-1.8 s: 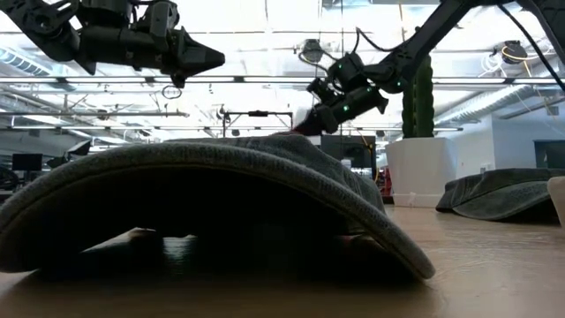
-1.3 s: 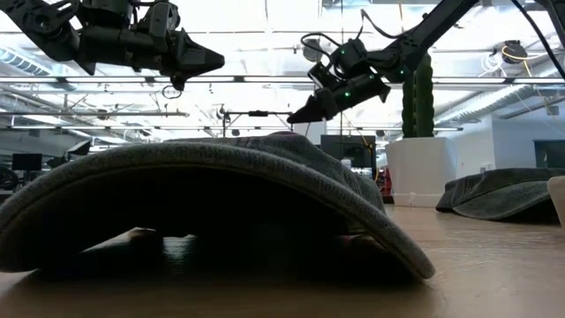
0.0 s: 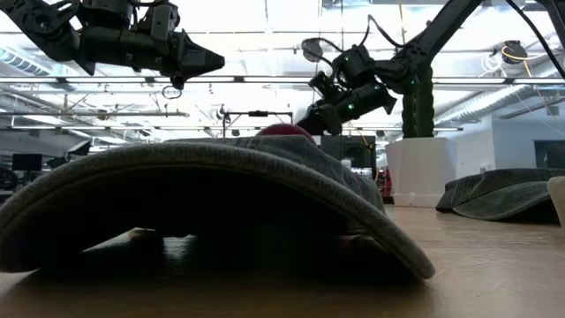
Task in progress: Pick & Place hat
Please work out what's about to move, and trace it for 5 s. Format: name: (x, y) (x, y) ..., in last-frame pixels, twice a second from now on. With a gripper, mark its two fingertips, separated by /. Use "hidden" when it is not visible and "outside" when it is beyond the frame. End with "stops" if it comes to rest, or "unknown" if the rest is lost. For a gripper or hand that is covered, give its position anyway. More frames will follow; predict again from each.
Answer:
dark red cap: (284, 151) (285, 151) (276, 142) (284, 153) hidden hidden hidden hidden hidden (296, 152) hidden
robot's right gripper: (285, 130)/(285, 130) (292, 138)/(292, 138) (280, 115)/(280, 115) (290, 130)/(290, 130) (295, 139)/(295, 138) (285, 131)/(286, 130) (290, 138)/(292, 133) (293, 155)/(296, 153) (292, 152)/(292, 151) (299, 125)/(299, 125) (297, 144)/(297, 144)

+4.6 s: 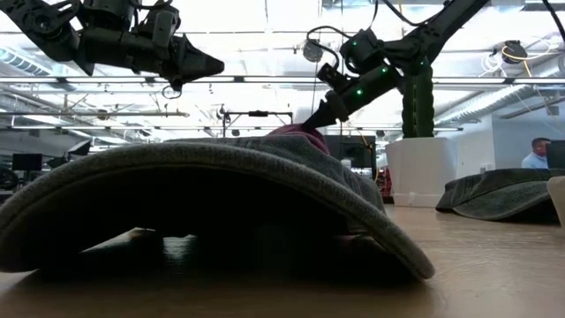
robot's right gripper: (301, 126)/(301, 126) (297, 149)/(297, 149) (291, 150)/(293, 148) (280, 108)/(282, 110) (281, 158)/(285, 158) (274, 162)/(277, 162) (274, 130)/(277, 130) (288, 166)/(292, 167) (288, 177)/(291, 178) (280, 158)/(284, 159) (300, 103)/(301, 106)

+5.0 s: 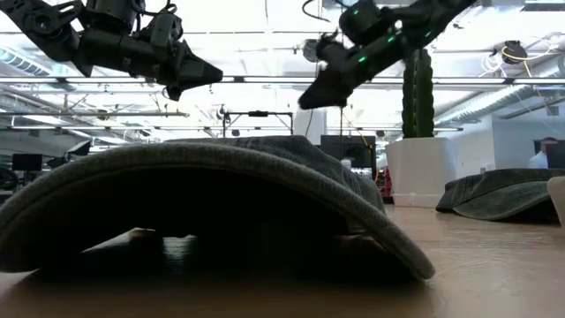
tan cap: (560, 199) (560, 199) (560, 199) (560, 199) (560, 199) (560, 199) (558, 194) (551, 170) (543, 145) (490, 99) (303, 115)
robot's left gripper: (224, 76)/(224, 74) (223, 31)/(221, 28) outside outside (265, 3)/outside (273, 3)/outside (279, 6)/outside (275, 32)/(272, 9) (270, 42)/(267, 20) (270, 14)/outside outside
robot's right gripper: (300, 103)/(301, 106) (394, 98)/(389, 106) (430, 94)/(424, 103) (424, 78)/(415, 88) (532, 50)/(505, 66) outside outside outside outside (514, 47)/(513, 48) (315, 92)/(315, 92)

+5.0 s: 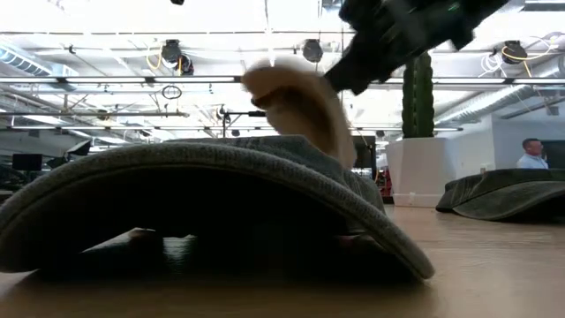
tan cap: (303, 115) hidden hidden hidden hidden hidden hidden hidden (298, 155) (244, 97) (216, 104)
robot's left gripper: outside (230, 7)/outside (231, 30)/(228, 10) (258, 106)/(258, 99) (283, 144)/(280, 138) (278, 160)/(276, 155) (282, 173)/(283, 171) (274, 173)/(274, 173) (283, 128)/(283, 128) (236, 72)/(236, 72) (216, 82)/(216, 82)
robot's right gripper: (315, 92)/(315, 92) (278, 161)/(278, 161) (281, 87)/(278, 93) (328, 105)/(327, 108) (370, 115)/(368, 119) (375, 108)/(371, 113) (374, 100)/(370, 105) (374, 100)/(370, 105) (374, 100)/(370, 106) (374, 100)/(370, 105) (384, 103)/(377, 106)

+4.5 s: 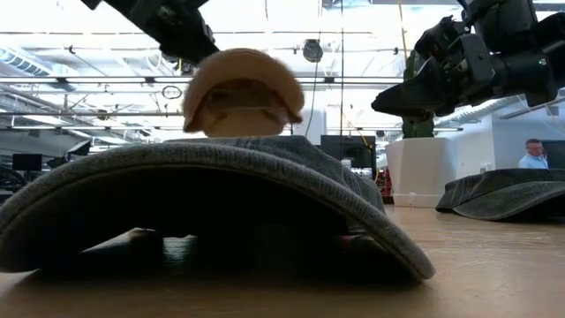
tan cap: (244, 97) (216, 104) (188, 111) (161, 123) (154, 149) (159, 161) hidden hidden hidden hidden hidden
robot's left gripper: (236, 72)/(236, 72) (216, 82)/(216, 82) (175, 82)/(175, 82) (165, 103)/(165, 103) (168, 137)/(168, 137) (171, 141)/(171, 142) (165, 146)/(164, 146) (164, 137)/(166, 136) (195, 113)/(198, 111) (183, 160)/(187, 161) (161, 166)/(166, 168)
robot's right gripper: (374, 100)/(370, 105) (384, 103)/(377, 106) (384, 105)/(376, 105) (385, 105)/(377, 107) (388, 115)/(379, 115) (389, 117)/(381, 118) (389, 117)/(380, 118) (389, 117)/(380, 118) (386, 110)/(378, 112) (390, 119)/(381, 120) (394, 115)/(386, 117)

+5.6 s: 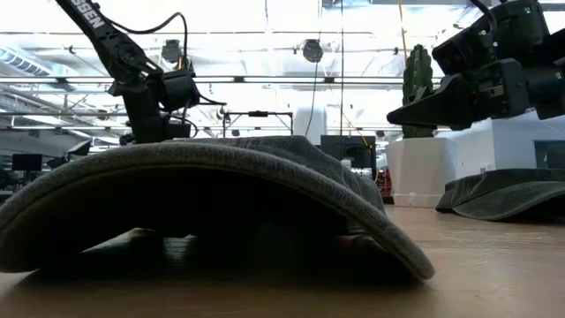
robot's left gripper: (156, 186)/(160, 188) (165, 154)/(170, 155) (151, 150)/(152, 149) (118, 185)/(119, 189) (100, 187)/(104, 192) (98, 190)/(102, 194) (103, 191)/(108, 193) (130, 176)/(135, 179) (128, 173)/(133, 176) (139, 166)/(145, 167) (191, 77)/(196, 74)
robot's right gripper: (394, 115)/(386, 117) (392, 116)/(385, 118) (391, 110)/(384, 113) (391, 108)/(383, 111) (391, 108)/(383, 111) (391, 110)/(384, 112) (391, 110)/(384, 112) (391, 109)/(384, 112) (391, 111)/(384, 114) (390, 116)/(384, 118) (383, 105)/(379, 110)

